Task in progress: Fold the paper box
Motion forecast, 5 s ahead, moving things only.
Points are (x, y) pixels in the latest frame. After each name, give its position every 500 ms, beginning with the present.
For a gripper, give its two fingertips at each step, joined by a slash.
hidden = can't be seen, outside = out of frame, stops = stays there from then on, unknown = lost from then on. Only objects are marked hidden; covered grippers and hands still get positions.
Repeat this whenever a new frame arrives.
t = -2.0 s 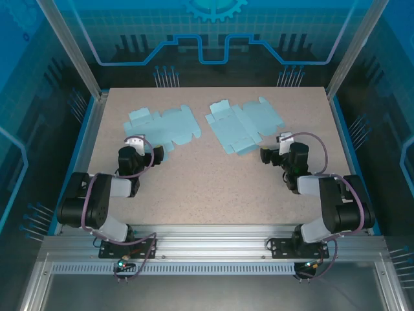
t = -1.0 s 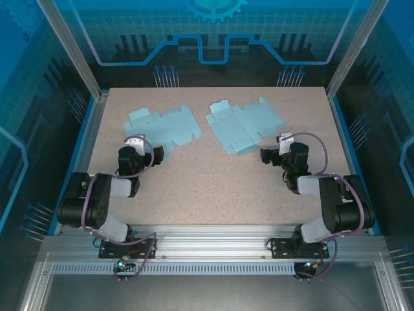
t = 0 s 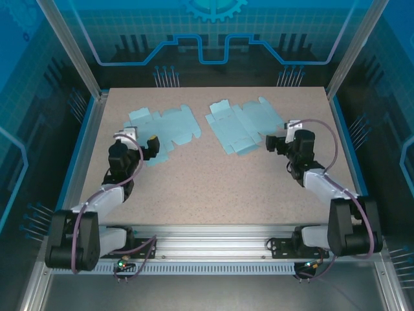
light blue paper box blank: (244, 124) (244, 124) (244, 124) (244, 124) (232, 131) (241, 149) (241, 149) (241, 149) (233, 147) (231, 147) (232, 140)
robot's left gripper: (131, 137)/(153, 136) (136, 146)/(155, 140) (138, 152)/(153, 142) (150, 151)/(165, 143) (166, 155)/(182, 150) (184, 143)/(199, 141) (201, 132)/(213, 133) (207, 140)/(215, 141) (198, 136)/(210, 139) (189, 129)/(205, 132) (191, 135)/(204, 135)
robot's right gripper: (271, 136)/(294, 135) (268, 146)/(283, 151) (249, 154)/(262, 159) (244, 146)/(253, 151) (248, 156)/(249, 157) (256, 173)/(258, 174) (264, 173)/(278, 182) (260, 169)/(281, 176) (257, 166)/(279, 170) stops

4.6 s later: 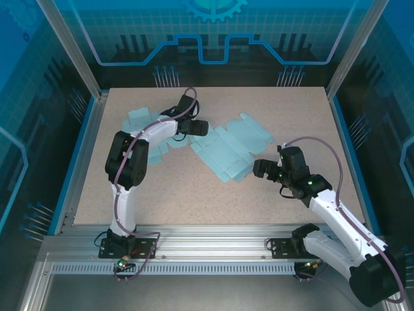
light blue paper box blank: (230, 146) (232, 138) (234, 129) (234, 109) (246, 125) (251, 152) (249, 153) (254, 168) (249, 163) (245, 161) (241, 157)
robot's left gripper: (187, 128)/(203, 130) (192, 135)/(204, 135) (204, 128)/(204, 128) (207, 108)/(207, 109) (210, 119)/(210, 120) (212, 136)/(212, 137) (210, 141)/(210, 142) (197, 127)/(206, 157) (191, 133)/(201, 155) (201, 146)/(202, 153) (201, 141)/(201, 141)
robot's right gripper: (258, 165)/(280, 169) (259, 164)/(281, 168) (258, 161)/(281, 163) (245, 137)/(265, 127) (232, 133)/(245, 109) (217, 141)/(222, 118) (221, 140)/(223, 133) (232, 139)/(233, 139) (237, 137)/(238, 136) (236, 137)/(236, 136) (239, 135)/(244, 128)

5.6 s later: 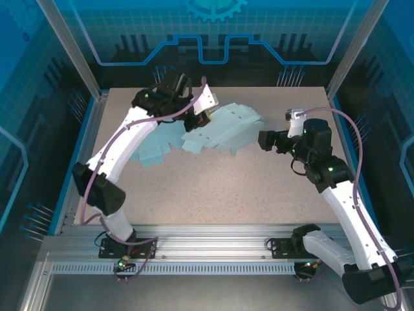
light blue paper box blank: (226, 128) (216, 143) (211, 159) (223, 168) (231, 167) (235, 160) (237, 158) (236, 155) (230, 159) (225, 164) (225, 164)
robot's left gripper: (210, 120)/(210, 120) (202, 128)/(202, 128) (199, 141)/(199, 142) (219, 135)/(219, 135) (229, 142)/(229, 142) (233, 134)/(233, 134) (233, 133)/(233, 133) (234, 132)/(234, 132) (233, 135)/(233, 136) (226, 130)/(227, 137) (201, 115)/(208, 126)
robot's right gripper: (262, 132)/(286, 129) (280, 129)/(303, 134) (277, 132)/(299, 137) (273, 136)/(294, 141) (265, 138)/(276, 142) (258, 127)/(266, 131) (253, 127)/(258, 130) (247, 127)/(253, 132) (247, 130)/(251, 133) (247, 132)/(251, 135) (247, 130)/(257, 132)

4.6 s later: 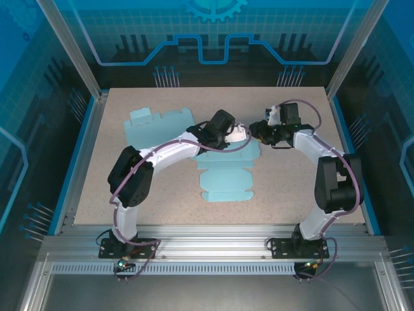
light blue paper box blank: (225, 164) (225, 164) (225, 164) (225, 164) (224, 164) (225, 164) (225, 165) (230, 163) (235, 152) (241, 155) (244, 151)
robot's left gripper: (223, 130)/(224, 138) (201, 115)/(209, 127) (197, 117)/(209, 131) (200, 122)/(209, 134) (198, 129)/(204, 139) (201, 135)/(203, 139) (200, 135)/(204, 142) (202, 139)/(202, 139) (209, 127)/(209, 128) (218, 137)/(218, 137) (230, 125)/(230, 125)
robot's right gripper: (247, 132)/(252, 135) (245, 130)/(255, 132) (241, 134)/(249, 134) (239, 134)/(241, 134) (238, 134)/(242, 134) (238, 134)/(242, 134) (239, 130)/(245, 131) (239, 121)/(252, 122) (247, 126)/(267, 128) (264, 133)/(285, 138) (266, 131)/(282, 139)

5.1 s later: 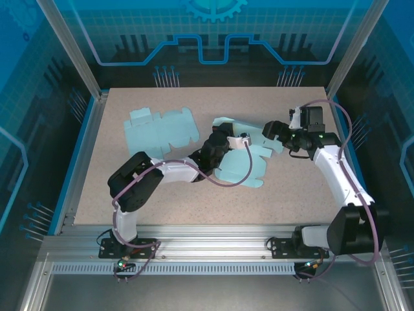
light blue paper box blank: (245, 150) (244, 150) (243, 153) (240, 155) (238, 157) (236, 159) (234, 161) (232, 163) (230, 164) stops
robot's left gripper: (231, 124)/(231, 124) (230, 125)/(230, 125) (227, 129)/(227, 129) (223, 132)/(224, 132) (218, 137)/(218, 137) (214, 140)/(215, 140) (212, 140)/(213, 140) (212, 141)/(212, 141) (213, 138)/(213, 138) (211, 138)/(211, 138) (208, 136)/(208, 137)
robot's right gripper: (265, 131)/(281, 139) (261, 131)/(274, 140) (256, 129)/(263, 135) (259, 131)/(270, 136) (265, 156)/(273, 160) (260, 149)/(269, 153) (256, 154)/(267, 159) (251, 156)/(262, 161) (249, 156)/(258, 161) (253, 157)/(265, 163) (253, 160)/(264, 165)

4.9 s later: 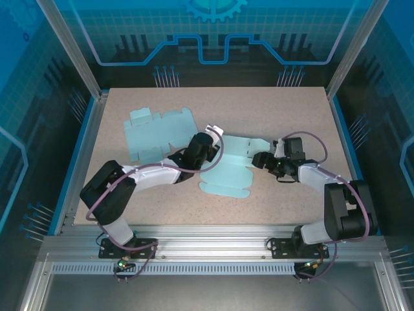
light blue paper box blank: (229, 161) (224, 163) (222, 158) (219, 158) (218, 158) (219, 156) (225, 151) (228, 149) (230, 148) stops
robot's left gripper: (210, 137)/(210, 138) (208, 136)/(208, 136) (207, 133)/(209, 135) (193, 123)/(203, 138) (196, 113)/(204, 131) (202, 123)/(203, 127) (202, 127)/(202, 127) stops
robot's right gripper: (253, 161)/(265, 166) (249, 158)/(257, 161) (255, 155)/(256, 155) (249, 149)/(249, 149) (249, 148)/(250, 148) (248, 149)/(249, 149) (251, 150)/(262, 148) (249, 149)/(260, 149) (254, 137)/(263, 139) (252, 135)/(257, 136) (249, 135)/(252, 136)

